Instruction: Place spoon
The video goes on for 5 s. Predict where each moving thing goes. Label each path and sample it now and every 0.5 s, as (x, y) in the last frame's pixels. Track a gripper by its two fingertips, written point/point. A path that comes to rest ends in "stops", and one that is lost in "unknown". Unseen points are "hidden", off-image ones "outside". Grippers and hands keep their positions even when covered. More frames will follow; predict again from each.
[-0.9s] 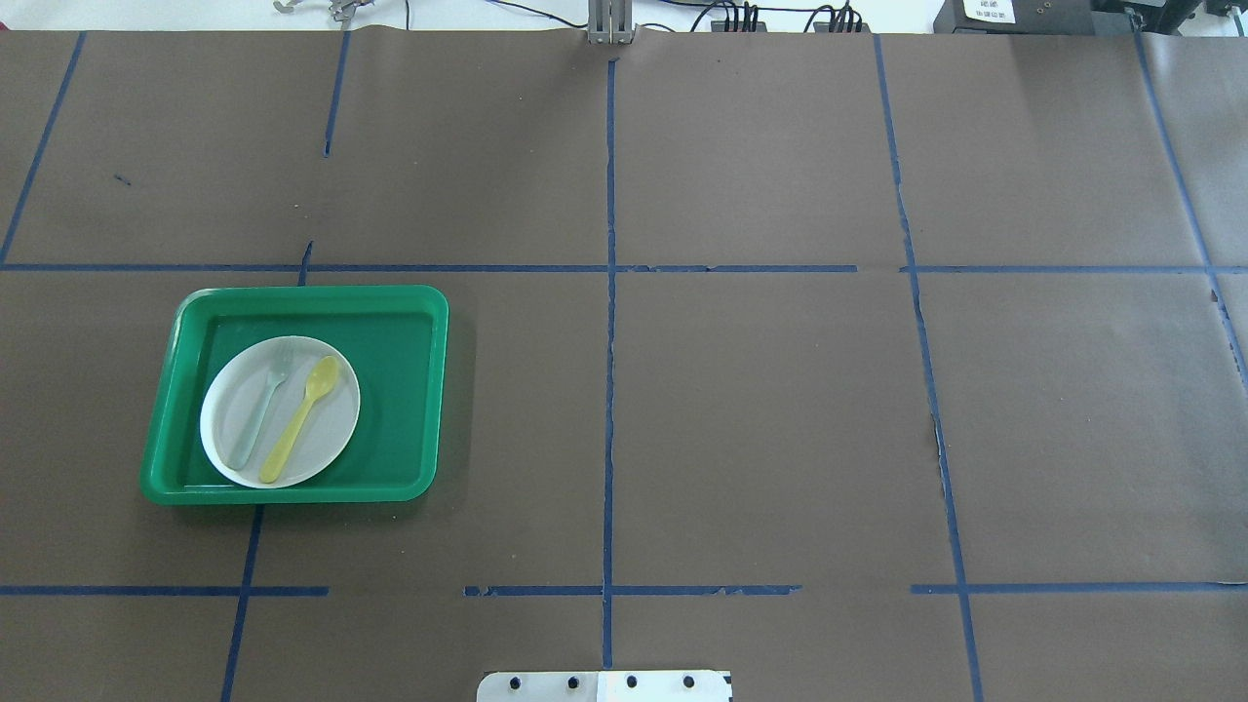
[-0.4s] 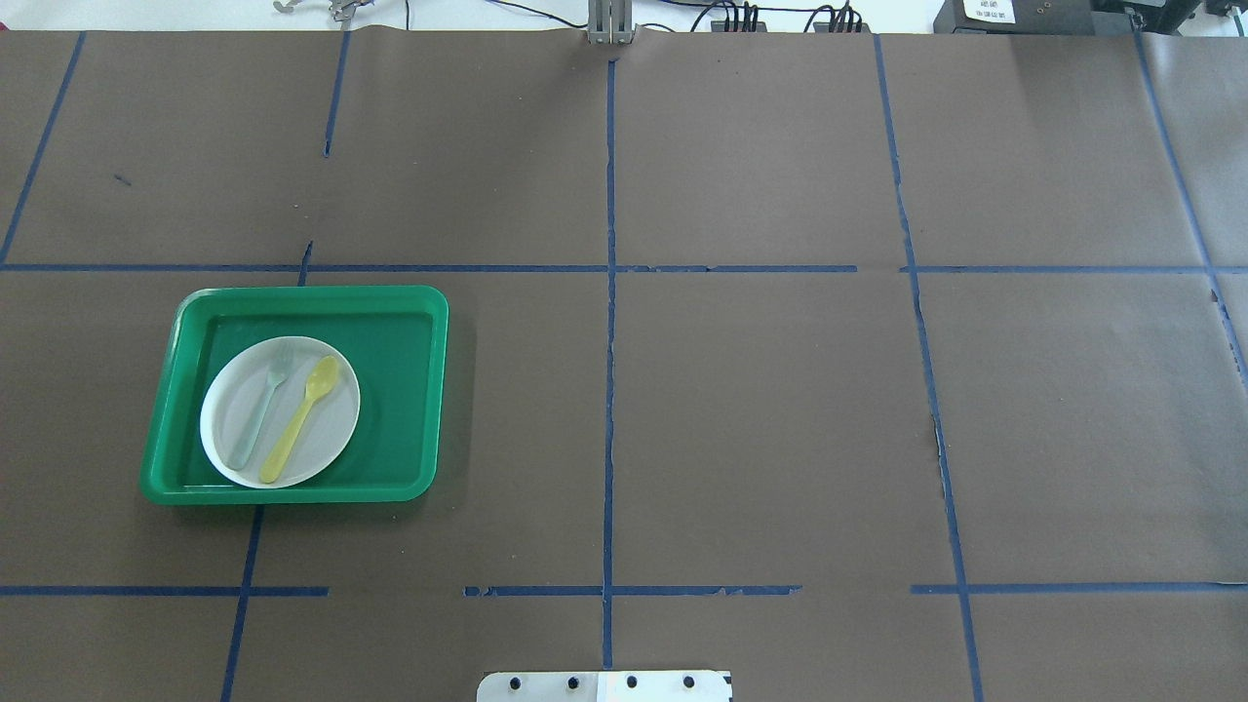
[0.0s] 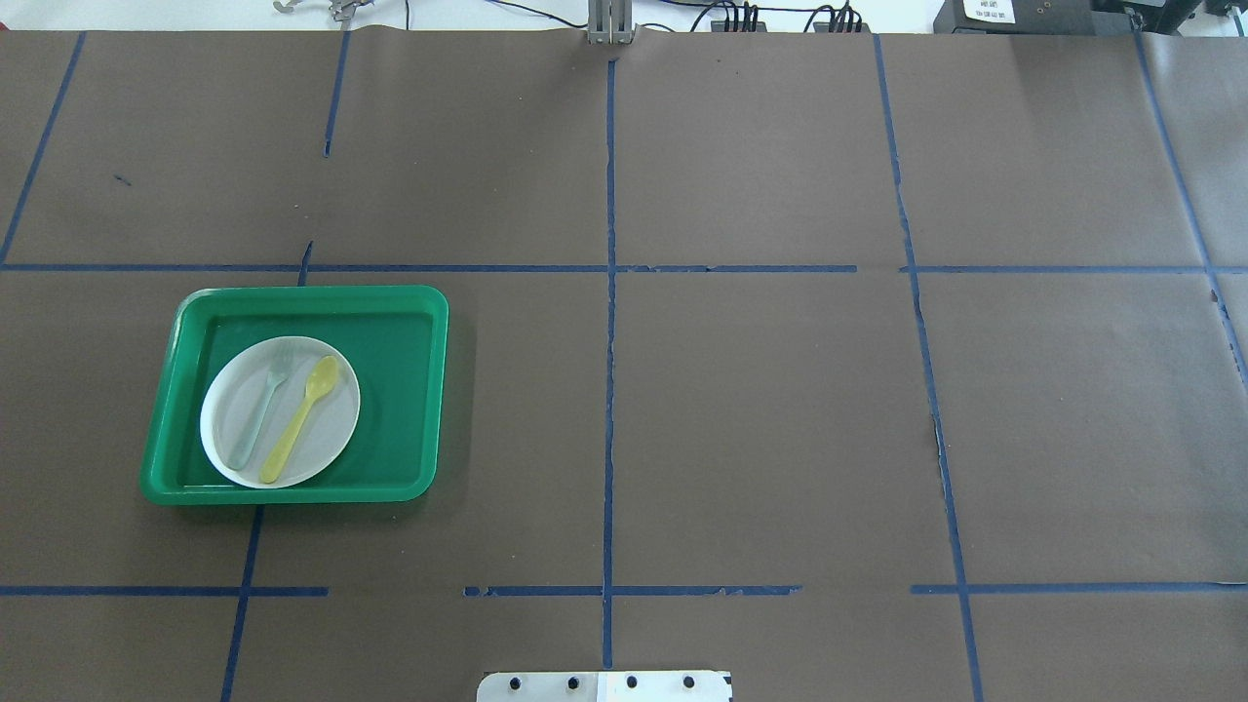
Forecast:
black robot gripper: outside outside (279, 308)/(259, 298) (310, 360)/(287, 349) (320, 398)/(294, 386) (322, 417)/(292, 404) (317, 418)/(291, 406) (310, 416)/(292, 407) (302, 419)/(288, 412) (302, 432)/(288, 425) (329, 414)/(314, 410)

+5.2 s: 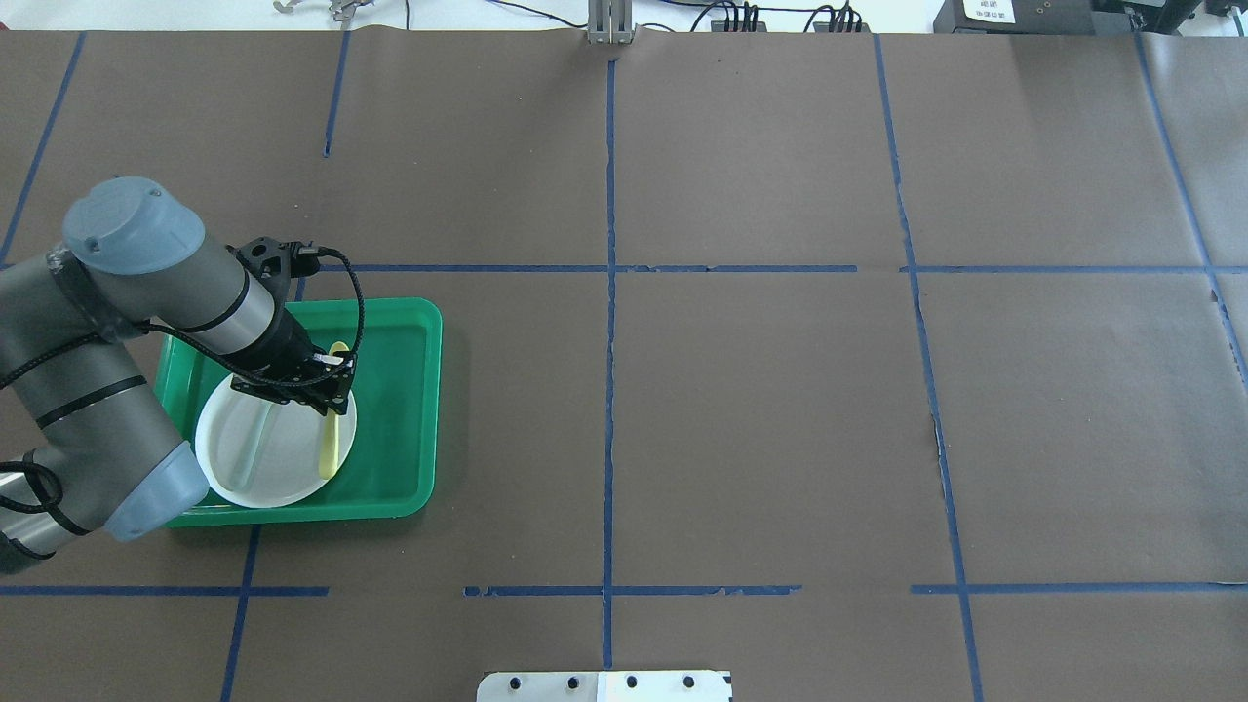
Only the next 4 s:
yellow plastic spoon: (333, 408) (369, 382) (379, 381) stops
black robot gripper: (341, 406)/(326, 404) (377, 380)/(361, 378) (387, 379)/(366, 379) (392, 367)/(351, 371) (343, 291)/(293, 294) outside outside outside outside

